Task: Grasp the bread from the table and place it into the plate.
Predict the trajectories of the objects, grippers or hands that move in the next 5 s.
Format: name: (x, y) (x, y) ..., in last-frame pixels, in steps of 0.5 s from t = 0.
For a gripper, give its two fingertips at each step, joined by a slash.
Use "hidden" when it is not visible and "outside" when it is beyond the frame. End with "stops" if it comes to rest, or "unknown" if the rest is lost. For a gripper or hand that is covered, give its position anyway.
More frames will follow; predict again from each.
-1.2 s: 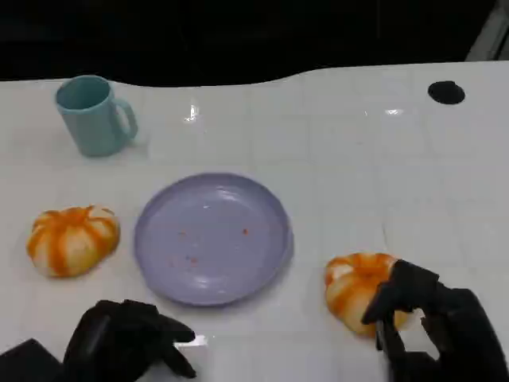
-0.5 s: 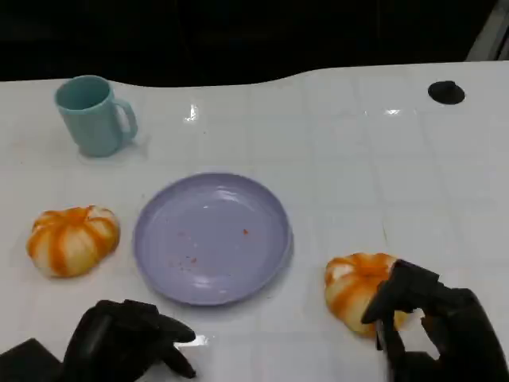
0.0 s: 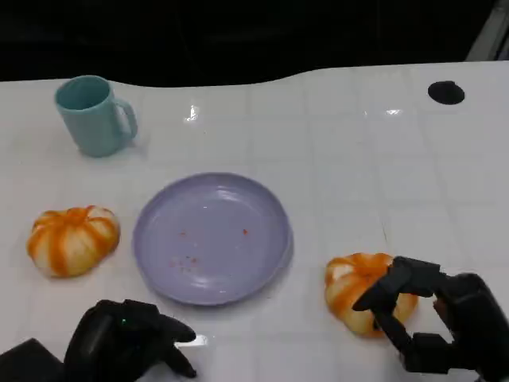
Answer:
orange striped bread bun: (371, 294) (371, 294) (371, 294) (371, 294) (371, 294) (362, 290) (353, 241) (308, 221) (250, 217) (225, 223) (181, 255)
right gripper: (375, 311)/(354, 308) (386, 329)/(339, 266) (394, 353)/(334, 259) (387, 341)/(331, 255) (388, 345)/(336, 267) (365, 324)/(332, 279) (357, 281)/(328, 233) (312, 262)/(285, 213) (256, 255)/(227, 208) (233, 259)/(202, 204) (225, 242)/(193, 181)

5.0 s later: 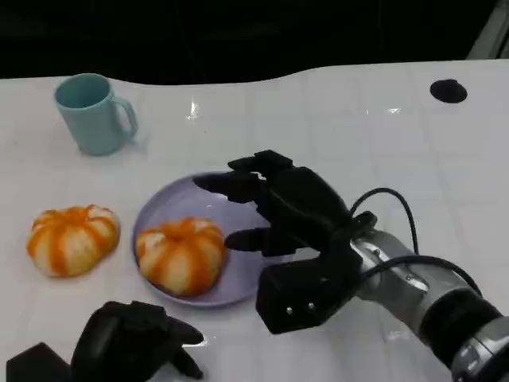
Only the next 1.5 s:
orange striped bread bun: (181, 255) (194, 250) stops
right gripper: (225, 242)/(193, 181) (236, 253)/(204, 187) (294, 270)/(267, 218) (358, 296)/(336, 286)

